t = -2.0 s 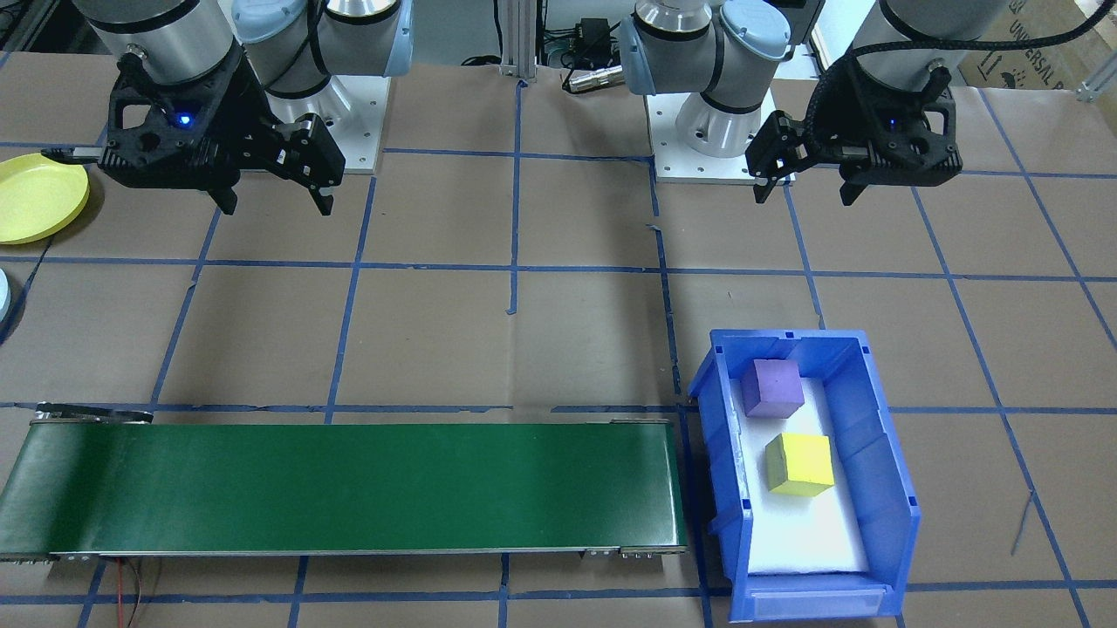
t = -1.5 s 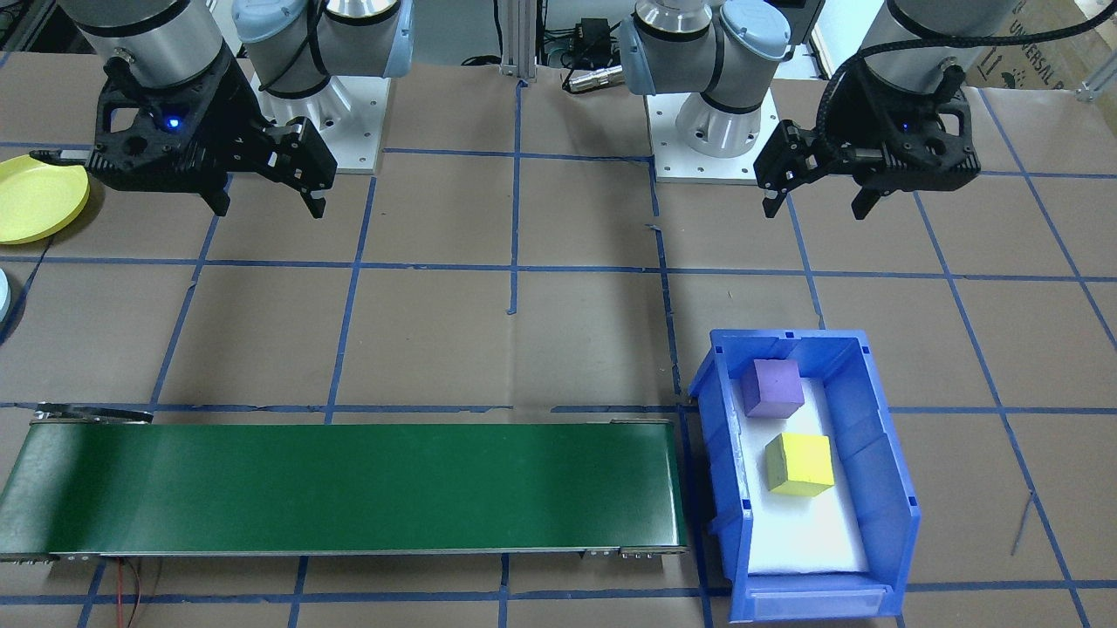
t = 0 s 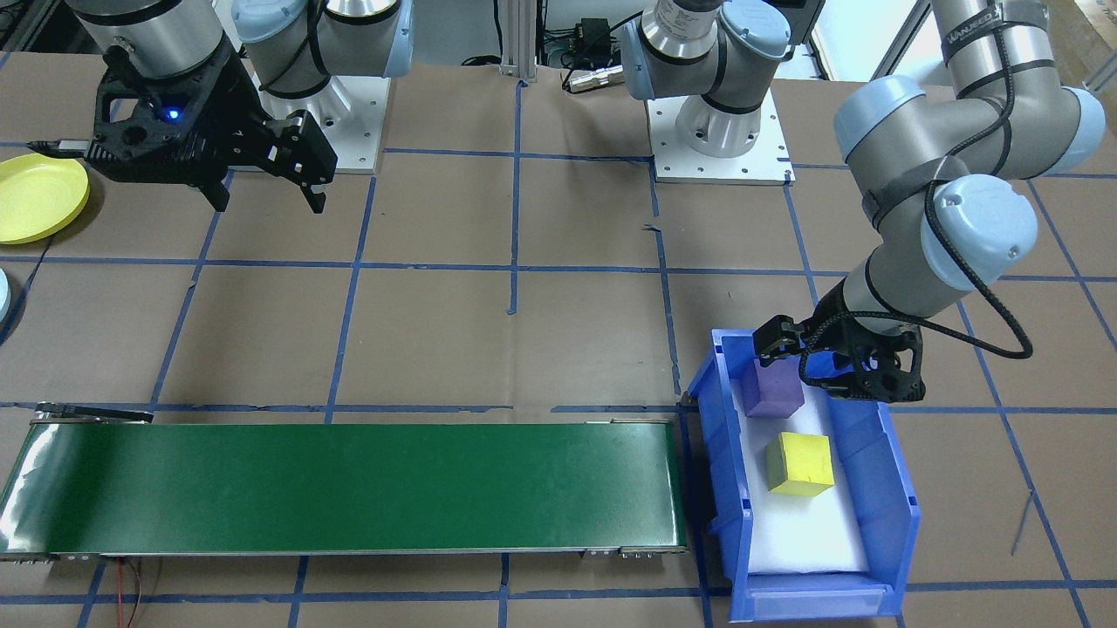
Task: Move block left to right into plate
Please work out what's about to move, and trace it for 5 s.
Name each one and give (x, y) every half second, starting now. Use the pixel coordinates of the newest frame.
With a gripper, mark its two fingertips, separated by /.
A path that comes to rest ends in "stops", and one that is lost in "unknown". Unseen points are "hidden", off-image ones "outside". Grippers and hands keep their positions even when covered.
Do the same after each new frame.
purple block: (773, 387) (773, 387) (773, 387) (755, 391) (721, 397) (687, 403) (645, 426) (601, 453) (563, 471) (536, 471) (509, 471)
left gripper: (222, 211)/(319, 213) (220, 211)/(317, 213) (219, 211)/(315, 213) (208, 210)/(306, 214) (189, 209)/(290, 216) (169, 208)/(275, 218) (180, 210)/(284, 219) (198, 214)/(299, 219) (192, 227)/(291, 232) (141, 259)/(239, 267) (89, 291)/(187, 301)
right gripper: (764, 363)/(834, 389) (759, 376)/(824, 398) (754, 388)/(814, 407) (733, 395)/(791, 410) (698, 396)/(755, 406) (663, 397)/(719, 402) (673, 421)/(734, 429) (693, 449)/(762, 463) (714, 466)/(787, 485) (734, 462)/(806, 487) (754, 458)/(825, 488)

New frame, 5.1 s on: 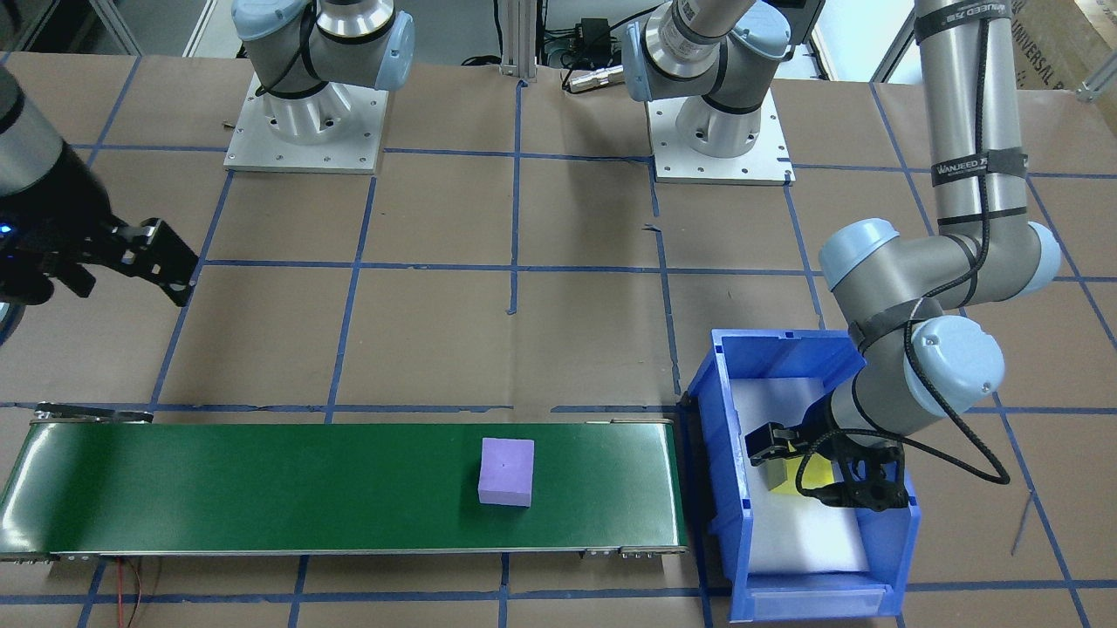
purple block: (506, 471) (479, 472) (452, 472) (425, 473) (397, 473) (368, 473) (340, 473) (314, 473) (288, 473) (260, 473) (227, 473)
yellow block: (799, 464) (764, 461) (728, 459) (688, 459) (639, 467) (590, 475) (547, 481) (521, 481) (496, 481) (468, 481) (436, 481)
left gripper: (84, 295)/(182, 305) (69, 339)/(165, 344) (54, 383)/(148, 383) (47, 419)/(138, 416) (58, 433)/(145, 432) (69, 447)/(152, 447) (80, 457)/(159, 459) (91, 455)/(169, 457) (103, 453)/(178, 456) (113, 453)/(186, 457) (120, 460)/(189, 465)
right gripper: (756, 457)/(827, 488) (721, 453)/(794, 473) (687, 449)/(761, 458) (664, 436)/(741, 436) (675, 397)/(758, 399) (687, 357)/(775, 361) (698, 318)/(789, 323) (709, 280)/(798, 283) (720, 243)/(807, 243) (724, 217)/(809, 215) (709, 224)/(794, 222)

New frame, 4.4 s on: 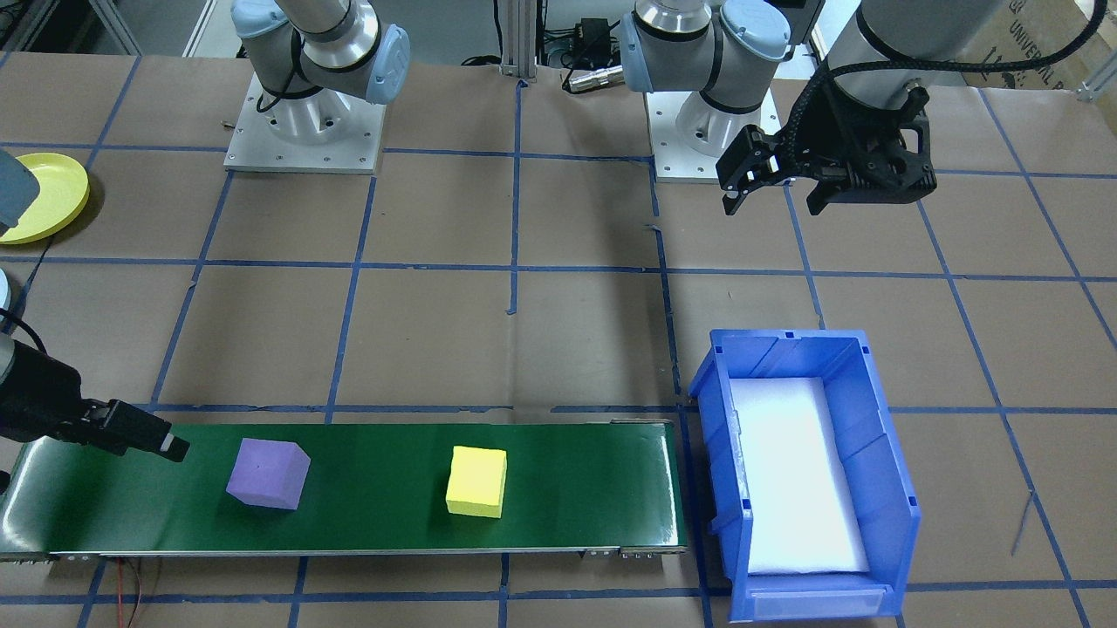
purple block: (269, 473) (236, 473) (203, 474) (170, 475) (104, 457) (61, 445) hidden hidden hidden hidden hidden
yellow block: (477, 481) (445, 481) (413, 481) (381, 481) (350, 481) (322, 481) (299, 481) (270, 482) (234, 483) (200, 482) (171, 481)
left gripper: (112, 452)/(185, 455) (119, 458)/(188, 463) (126, 465)/(191, 470) (133, 471)/(194, 478) (67, 452)/(131, 458) (24, 440)/(91, 445) outside outside outside outside (14, 405)/(44, 419)
right gripper: (728, 215)/(813, 213) (713, 222)/(798, 220) (698, 230)/(783, 227) (682, 237)/(768, 234) (699, 237)/(786, 241) (712, 238)/(800, 245) (717, 239)/(805, 241) stops

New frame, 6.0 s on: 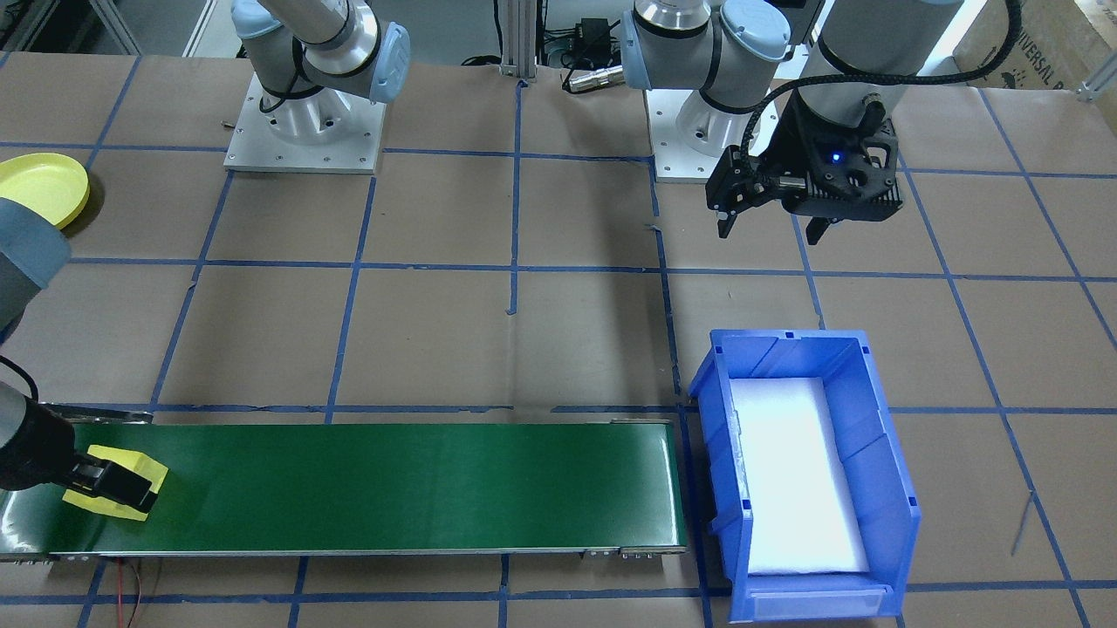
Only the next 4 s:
yellow block: (115, 481) (77, 391) (39, 300) (0, 210) (5, 200) (9, 192) stops
left gripper: (80, 488)/(150, 502) outside outside outside outside outside outside (0, 244)/(35, 256) (75, 264)/(151, 265)

